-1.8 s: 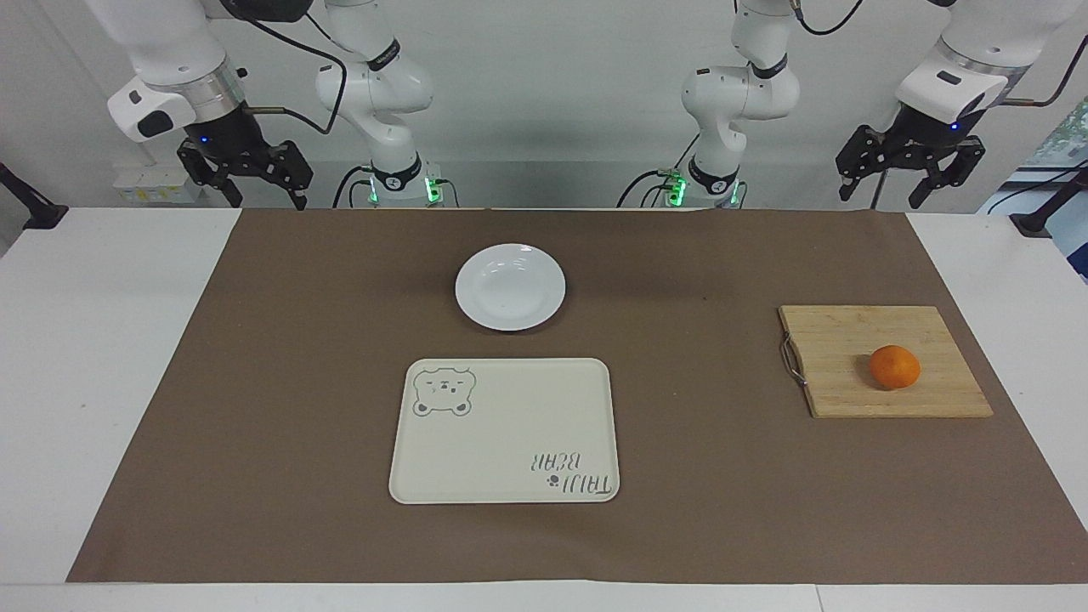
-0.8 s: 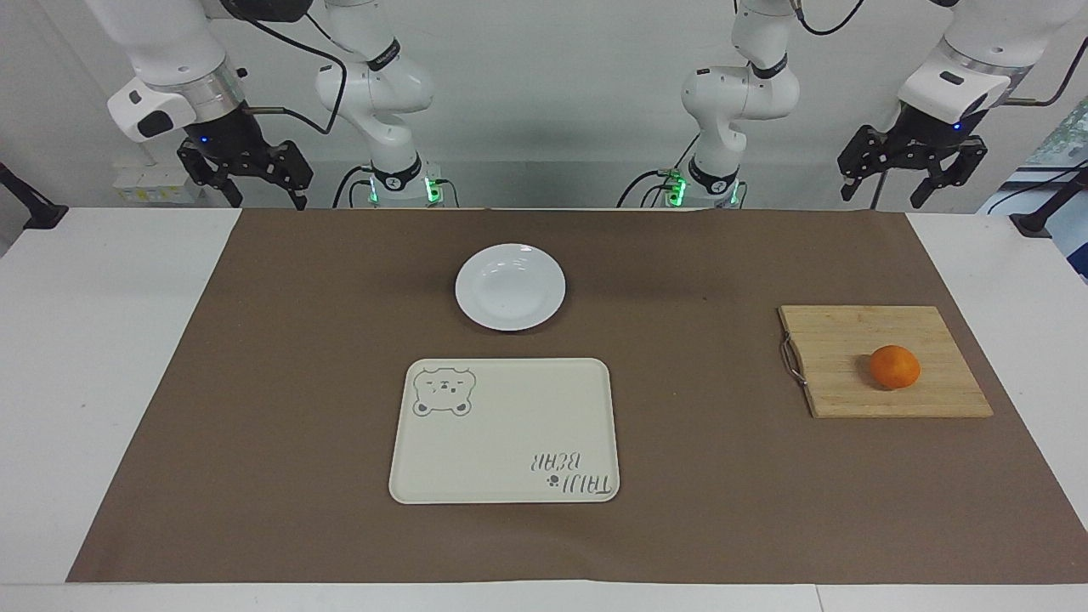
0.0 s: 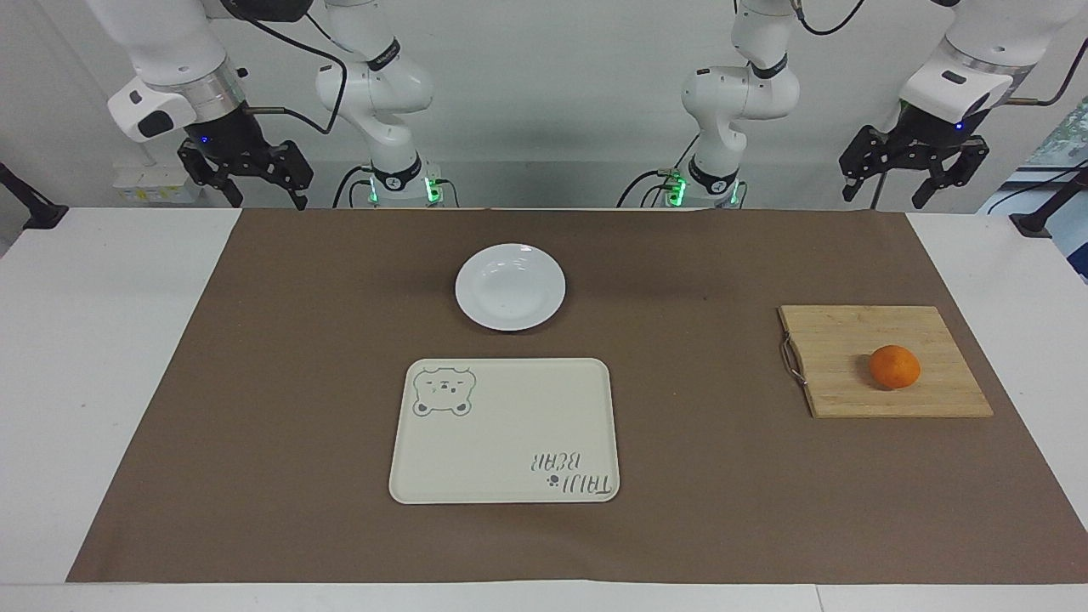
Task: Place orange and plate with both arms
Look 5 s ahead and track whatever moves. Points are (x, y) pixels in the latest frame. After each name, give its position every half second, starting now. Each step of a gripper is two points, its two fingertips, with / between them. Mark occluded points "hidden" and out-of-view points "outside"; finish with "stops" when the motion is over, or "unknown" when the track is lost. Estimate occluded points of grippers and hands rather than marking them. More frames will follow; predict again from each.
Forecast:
robot's left gripper: (855, 199)/(921, 204) (865, 216)/(930, 221) (879, 245)/(943, 249) (899, 293)/(960, 295) (894, 337)/(951, 340) (904, 362)/(959, 366) (875, 379)/(925, 383) (868, 375)/(915, 379) stops

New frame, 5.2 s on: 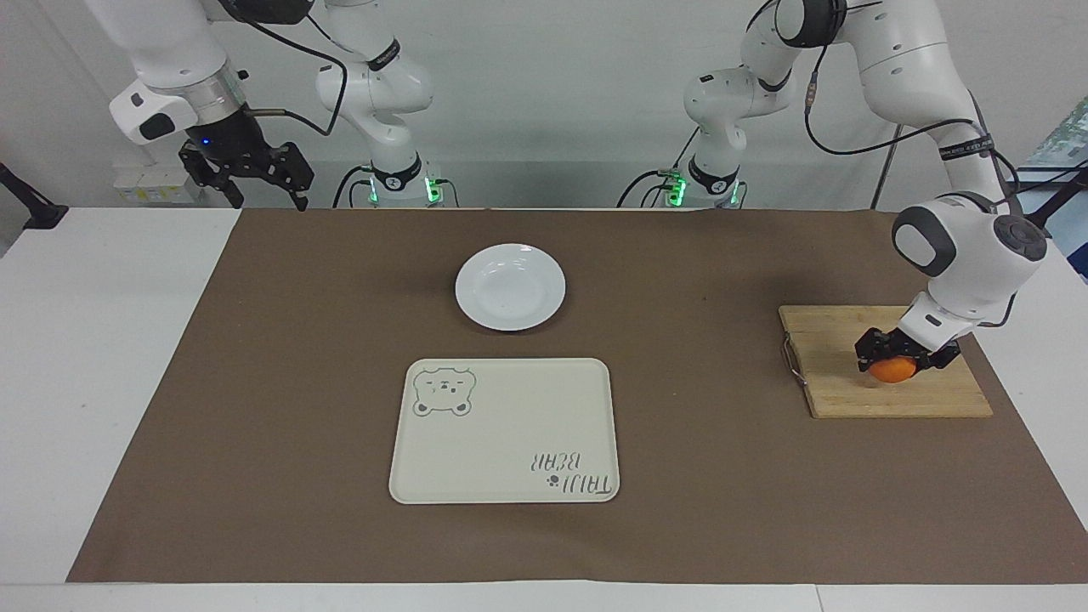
orange: (892, 360) (794, 363) (656, 335) (567, 310) (522, 295) (512, 296) (505, 300) stops
robot's left gripper: (852, 366)/(898, 375) (743, 364)/(787, 377) (611, 335)/(652, 349) (533, 307)/(570, 322) (500, 296)/(534, 311) (493, 290)/(530, 307) (494, 286)/(534, 303) (546, 285)/(592, 298) (653, 308)/(705, 317) (769, 268)/(829, 276) (835, 223)/(900, 231)

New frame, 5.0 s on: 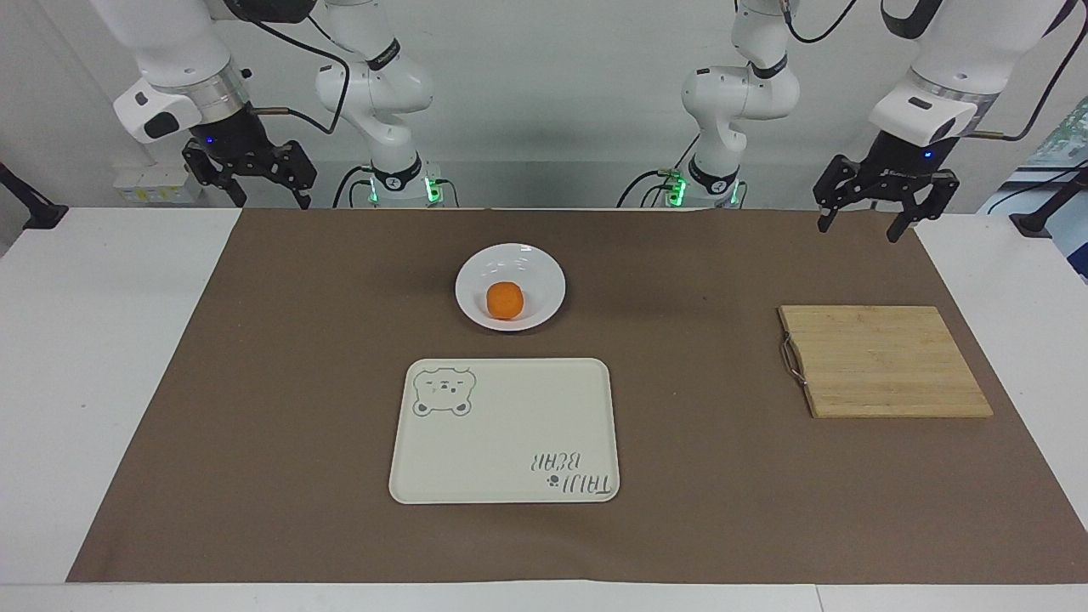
robot's right gripper: (243, 202)/(303, 205) (244, 202)/(303, 205) (244, 202)/(303, 205) (244, 201)/(303, 204) (252, 205)/(312, 206) (315, 257)/(364, 252) (386, 283)/(425, 272) (418, 288)/(451, 274) (446, 292)/(475, 277) (453, 292)/(480, 278) (469, 290)/(483, 282)

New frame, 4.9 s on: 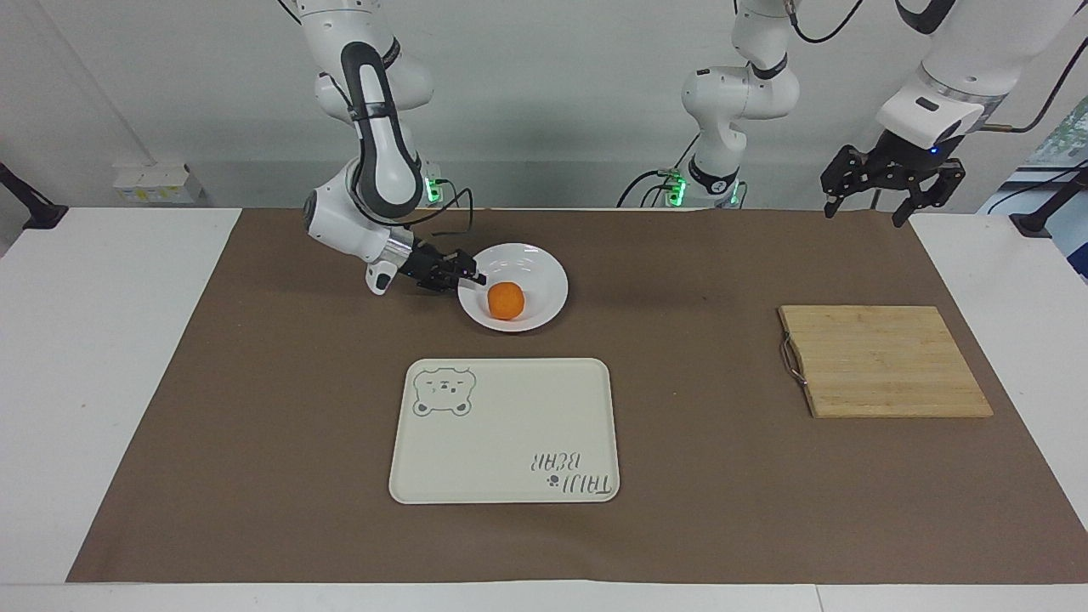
orange: (507, 301) (515, 303) (535, 305) (551, 298) (552, 311) (549, 367) (549, 408) stops
white plate: (513, 287) (519, 287) (522, 291) (525, 297) (521, 314) (516, 366) (515, 408) (517, 416) (518, 423) stops
robot's right gripper: (467, 290)/(484, 281) (477, 286)/(479, 285) (480, 294)/(482, 293) (481, 301)/(482, 300) (466, 328)/(468, 327) (460, 372)/(461, 371) (464, 406)/(465, 405) (464, 418)/(465, 417) (464, 421)/(470, 417) (422, 431)/(453, 414) (375, 421)/(423, 405)

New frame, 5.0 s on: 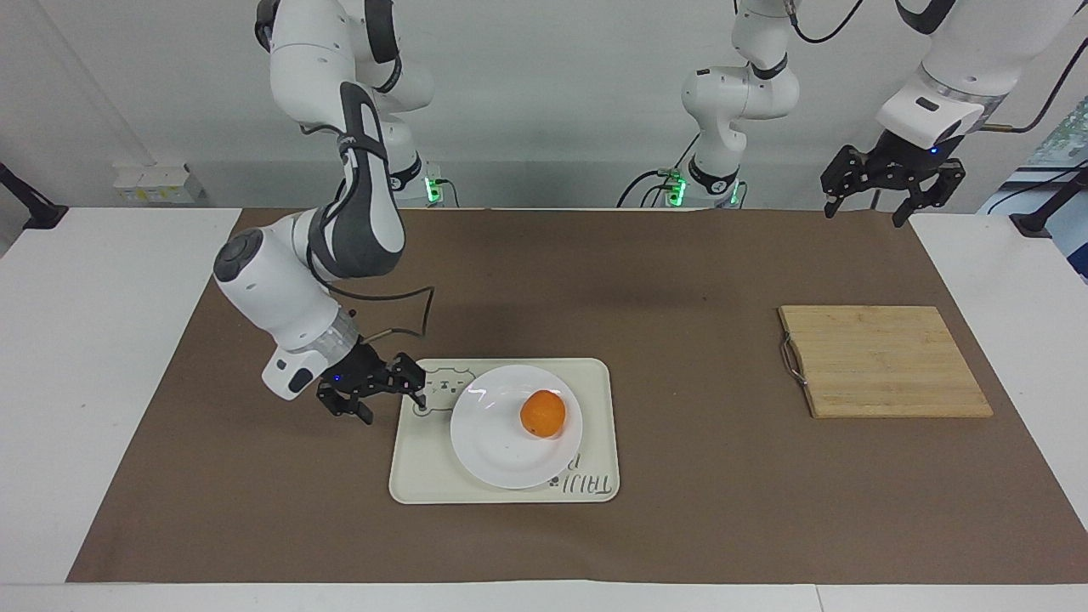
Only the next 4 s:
robot's right gripper: (373, 419)/(422, 404) (329, 342)/(384, 337) (274, 262)/(331, 264) (246, 220)/(303, 226) (230, 186)/(288, 192) (223, 190)/(281, 196) (225, 190)/(283, 196) (231, 191)/(290, 196) (233, 191)/(292, 196)

